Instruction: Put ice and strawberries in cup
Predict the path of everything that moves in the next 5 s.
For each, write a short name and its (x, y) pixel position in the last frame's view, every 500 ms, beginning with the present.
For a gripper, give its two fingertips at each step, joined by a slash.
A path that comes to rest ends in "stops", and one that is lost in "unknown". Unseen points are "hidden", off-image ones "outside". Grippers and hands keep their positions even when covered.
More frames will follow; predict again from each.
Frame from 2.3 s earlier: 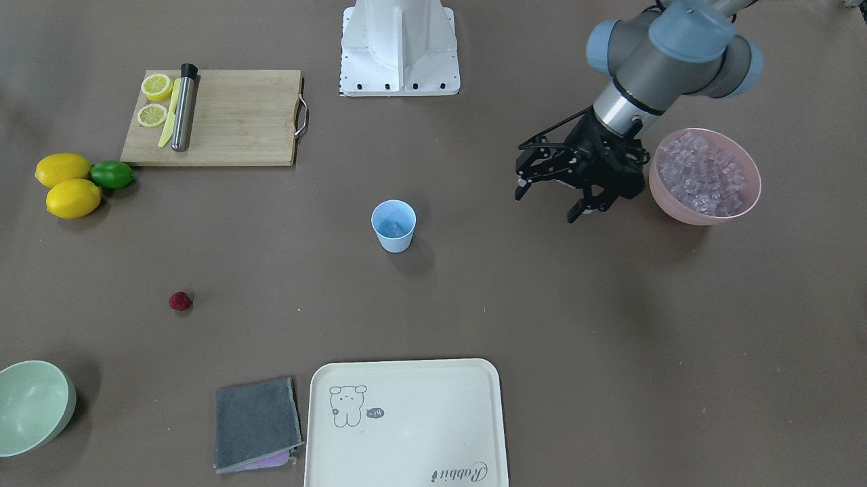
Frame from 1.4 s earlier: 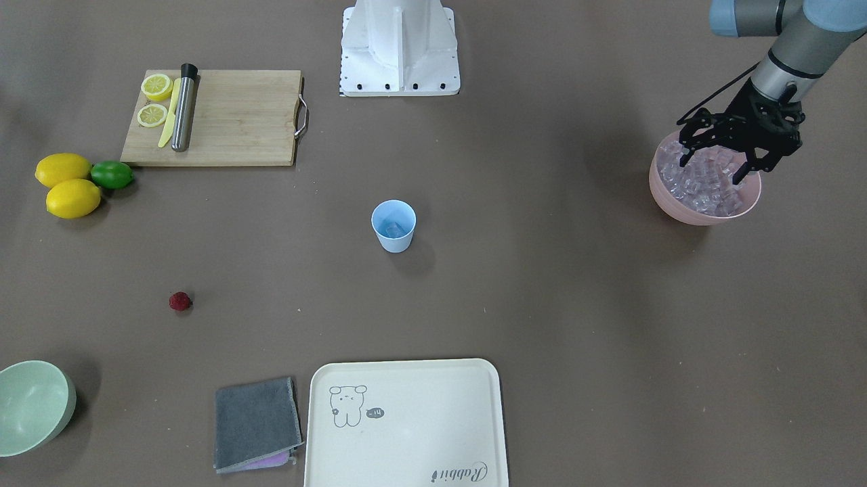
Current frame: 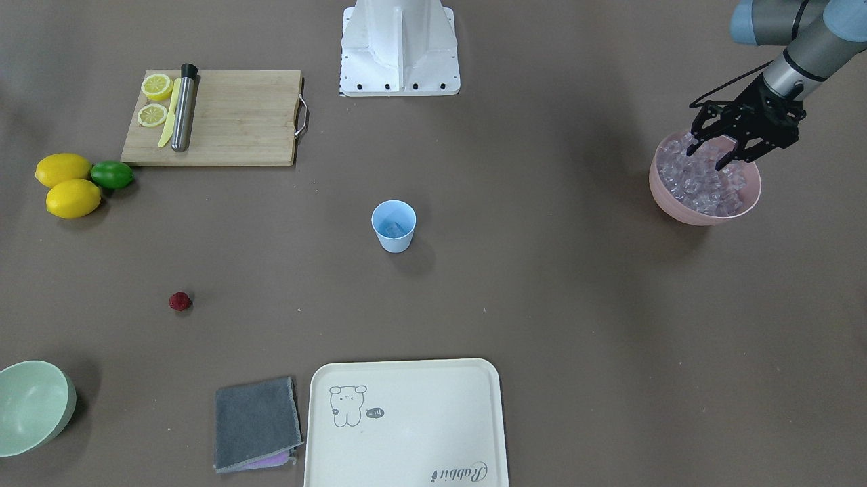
clear ice cube: (688, 161) (688, 161) (688, 161) (688, 161) (688, 161) (688, 161) (688, 161) (686, 158) (683, 156) (667, 158) (620, 172)
robot's left gripper: (716, 168)/(689, 154) (709, 168)/(683, 155) (703, 167)/(680, 154) (699, 166)/(679, 155) (698, 164)/(679, 154) (697, 164)/(679, 155) (696, 165)/(681, 157) (692, 163)/(682, 157) (684, 156)/(675, 151) (687, 160)/(678, 153) (662, 177)/(653, 169)

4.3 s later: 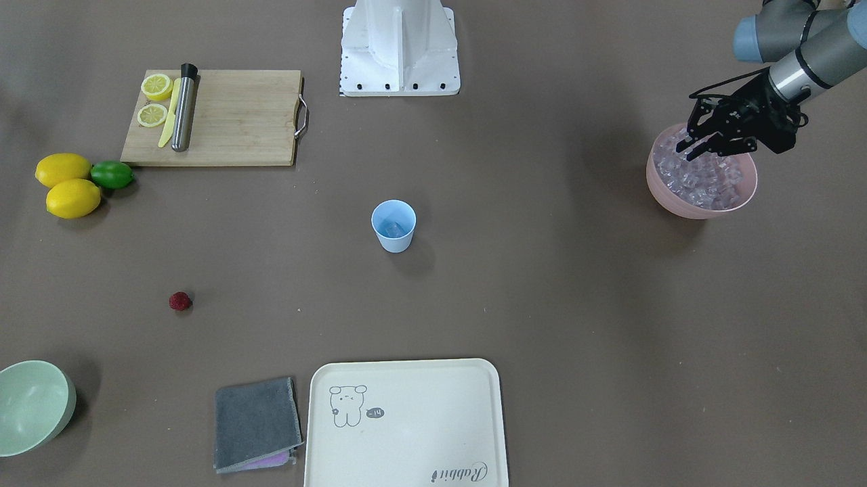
clear ice cube: (681, 154) (634, 168) (587, 182) (492, 193) (446, 204) (421, 213) (397, 223) (395, 226) stops
robot's left gripper: (686, 157)/(678, 151) (676, 172)/(668, 165) (603, 185)/(594, 177) (495, 198)/(484, 191) (425, 208)/(414, 203) (405, 218)/(394, 214) (401, 226)/(390, 222) (402, 228)/(391, 224) (419, 225)/(383, 209) (504, 212)/(457, 195) (659, 198)/(604, 183)

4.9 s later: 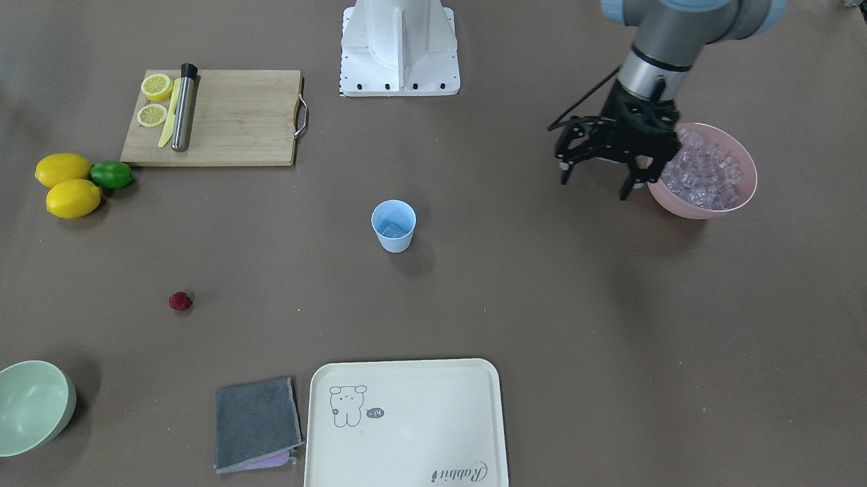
red strawberry: (180, 302) (180, 302) (180, 302) (180, 302) (180, 302) (180, 302) (180, 302) (180, 302) (188, 299) (216, 287) (289, 252)
robot's left gripper: (618, 198)/(565, 183) (808, 197)/(749, 177) (845, 184)/(793, 163) (847, 191)/(795, 168) (849, 203)/(798, 178) (849, 202)/(799, 178) (849, 200)/(800, 177) (849, 200)/(800, 176) (850, 202)/(800, 178) stops
robot's right gripper: outside outside outside (101, 268)/(48, 262) (150, 291)/(102, 282) (187, 304)/(142, 292) (200, 308)/(156, 297) (201, 306)/(162, 296) (195, 303)/(178, 299) (213, 299)/(197, 294) (287, 264)/(269, 261)

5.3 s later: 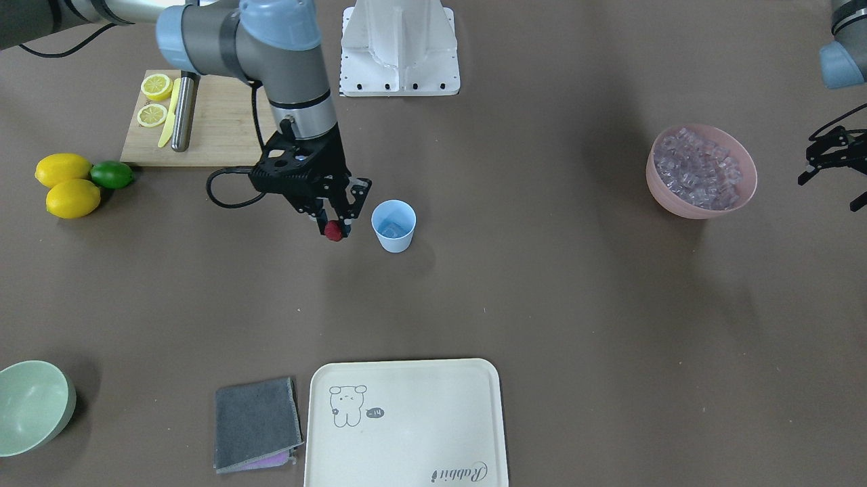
red strawberry: (333, 231) (359, 229) (384, 226) (402, 225) stops
robot's left gripper: (851, 208)/(802, 183) (851, 208)/(802, 183) (851, 209)/(802, 183) (851, 208)/(802, 183) (850, 201)/(805, 178) outside/(830, 166) outside outside outside outside outside
robot's right gripper: (345, 234)/(327, 232) (391, 214)/(373, 213) (402, 216)/(384, 214) (413, 210)/(366, 206) (348, 220)/(300, 213) (267, 224)/(214, 219) (151, 236)/(89, 239) outside outside outside outside

